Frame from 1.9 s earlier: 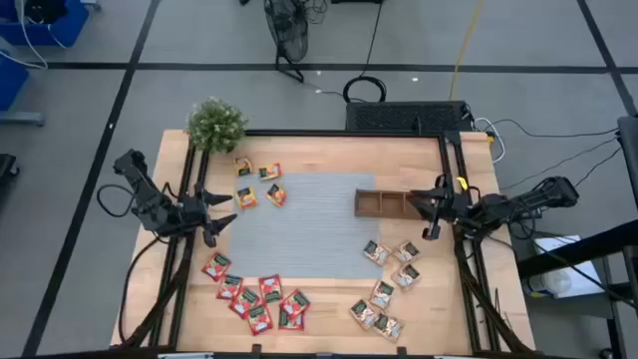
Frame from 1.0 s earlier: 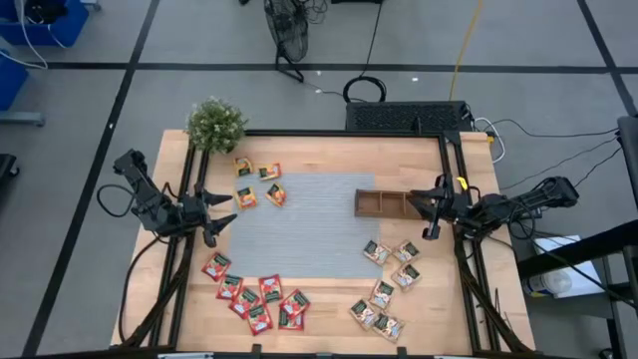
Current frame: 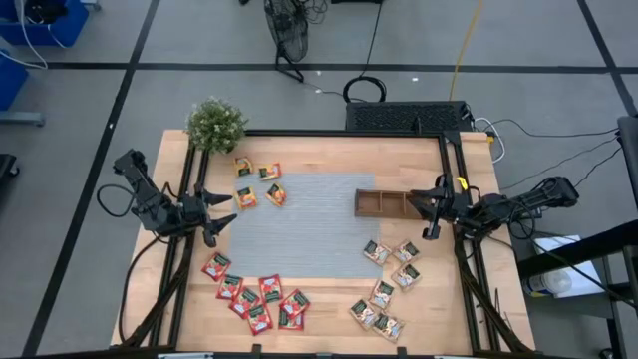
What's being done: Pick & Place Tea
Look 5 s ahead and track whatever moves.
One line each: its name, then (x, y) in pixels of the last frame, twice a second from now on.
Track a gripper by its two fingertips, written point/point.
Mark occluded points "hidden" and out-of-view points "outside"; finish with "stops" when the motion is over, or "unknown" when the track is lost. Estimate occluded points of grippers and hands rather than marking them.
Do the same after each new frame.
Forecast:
robot's left gripper: (235, 198)/(239, 216) (235, 198)/(239, 216) (235, 198)/(239, 216) (235, 198)/(239, 216) (224, 180)/(234, 196) (221, 177)/(233, 192) (227, 183)/(235, 194) (217, 172)/(226, 177) (243, 181)/(243, 181) (250, 173)/(250, 173) (247, 166)/(247, 166)

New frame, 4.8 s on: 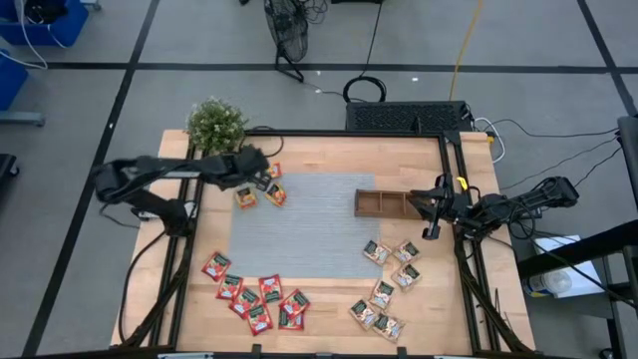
yellow tea bag: (246, 197) (246, 197) (246, 197) (250, 202) (254, 208) (257, 211) (257, 211) (257, 211) (257, 211) (257, 211) hidden
yellow tea bag: (269, 172) (271, 172) (272, 172) (279, 177) (287, 183) (292, 186) stops
yellow tea bag: (276, 195) (276, 195) (276, 195) (281, 199) (287, 204) (291, 207) (291, 207) (291, 207) (291, 207) (291, 207) hidden
grey placemat: (304, 225) (304, 225) (304, 225) (309, 229) (315, 234) stops
beige tea bag: (377, 252) (377, 252) (377, 252) (381, 257) (387, 262) stops
robot's left gripper: (252, 168)/(252, 168) (244, 166)/(244, 166) (250, 175)/(250, 175) (268, 186)/(268, 186) (266, 176)/(266, 176) (271, 177)/(280, 185) (269, 170)/(280, 178) (269, 173)/(280, 180) (268, 180)/(272, 183) (284, 178)/(285, 179) (351, 204)/(351, 205)

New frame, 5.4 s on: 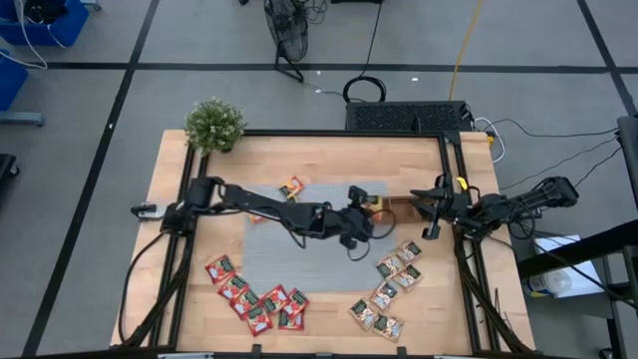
yellow tea bag: (374, 207) (363, 187) (324, 181) (302, 179) (309, 181) (317, 184) (325, 186) (336, 189) (353, 194) (369, 199) (380, 202)
robot's left gripper: (374, 211)/(374, 211) (360, 191)/(360, 191) (331, 187)/(331, 187) (300, 184)/(300, 185) (317, 179)/(317, 180) (334, 192)/(334, 192) (332, 191)/(332, 191) (331, 191)/(331, 191) (332, 192)/(332, 196) (337, 216)/(336, 224) (334, 206)/(332, 217)
robot's right gripper: (406, 200)/(408, 195) (406, 200)/(408, 195) (407, 200)/(408, 194) (406, 200)/(408, 195) (392, 183)/(394, 179) (348, 171)/(351, 166) (338, 185)/(339, 175) (331, 183)/(332, 176) (333, 184)/(333, 184) (365, 190)/(365, 190) (385, 198)/(385, 198)

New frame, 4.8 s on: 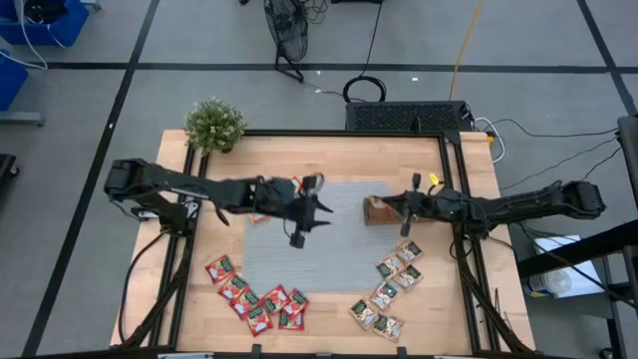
robot's right gripper: (382, 198)/(382, 198) (383, 200)/(383, 200) (381, 197)/(381, 197) (384, 194)/(384, 194) (382, 199)/(382, 199) (372, 201)/(372, 201) (371, 201)/(371, 200) (368, 198)/(373, 191) (367, 202)/(369, 197) (369, 217)/(369, 217) (374, 218)/(374, 218)

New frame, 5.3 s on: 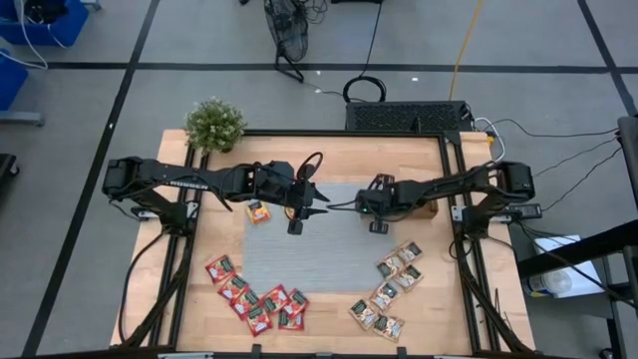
robot's left gripper: (331, 202)/(329, 211) (330, 202)/(329, 212) (330, 202)/(329, 212) (330, 198)/(329, 207) (330, 198)/(329, 207) (330, 198)/(329, 208) (330, 198)/(329, 208) (330, 198)/(329, 208) (319, 207)/(315, 217) (290, 203)/(286, 213) (282, 207)/(279, 216)
robot's right gripper: (371, 203)/(371, 203) (367, 205)/(367, 205) (369, 214)/(369, 214) (372, 211)/(372, 211) (370, 207)/(370, 207) (363, 202)/(363, 202) (359, 204)/(359, 204) (358, 197)/(358, 197) (358, 199)/(358, 199) (355, 206)/(355, 206) (355, 232)/(355, 232)

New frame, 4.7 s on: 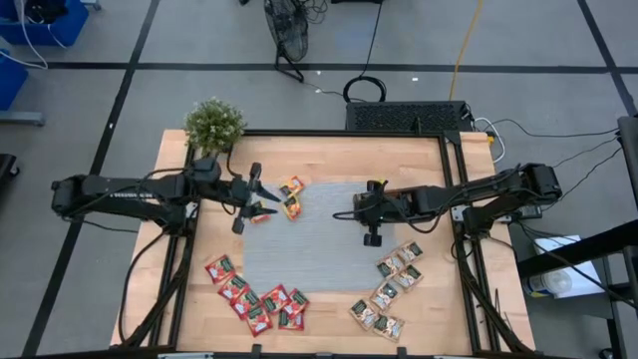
yellow tea bag: (257, 211) (257, 211) (257, 211) (257, 211) (257, 211) hidden hidden hidden (333, 197) (339, 194) (344, 192)
robot's left gripper: (283, 202)/(280, 213) (282, 203)/(280, 213) (280, 180)/(282, 188) (273, 183)/(277, 190) (261, 213)/(263, 221) (257, 216)/(260, 223) (259, 218)/(260, 222) (269, 210)/(269, 211) (322, 200)/(322, 201) (341, 197)/(341, 197) (342, 195)/(342, 195)
robot's right gripper: (353, 215)/(353, 215) (359, 237)/(359, 237) (370, 227)/(370, 227) (373, 227)/(373, 227) (373, 227)/(373, 227) (373, 227)/(373, 227) (373, 227)/(373, 227) (372, 226)/(372, 226) (371, 201)/(372, 197) (358, 198)/(361, 188) (353, 194)/(355, 185)

